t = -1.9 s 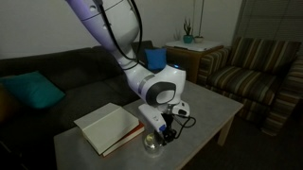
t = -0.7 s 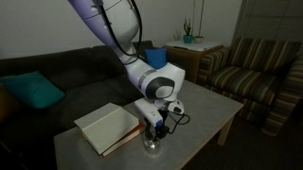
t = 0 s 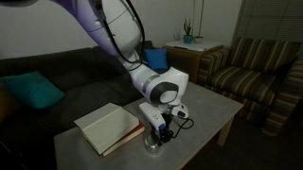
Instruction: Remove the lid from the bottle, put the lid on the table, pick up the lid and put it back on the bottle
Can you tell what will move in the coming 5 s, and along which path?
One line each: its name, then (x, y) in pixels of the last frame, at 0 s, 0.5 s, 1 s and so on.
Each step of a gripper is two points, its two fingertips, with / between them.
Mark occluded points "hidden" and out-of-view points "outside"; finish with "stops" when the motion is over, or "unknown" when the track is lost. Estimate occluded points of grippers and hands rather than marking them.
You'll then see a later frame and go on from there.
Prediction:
silver metal lid: (154, 140) (157, 137) (160, 134) (159, 133) (156, 131) (154, 130) (154, 135) (154, 134) (154, 134) (154, 134) (154, 136)
gripper: (160, 145)/(153, 135) (163, 142)/(156, 133) (165, 141)/(158, 130) (164, 139)/(158, 129) (162, 135)/(156, 125) (159, 135)/(153, 126) (160, 138)/(154, 129) (159, 139)/(153, 130) (161, 137)/(155, 129) (161, 137)/(154, 129) (160, 139)/(154, 131)

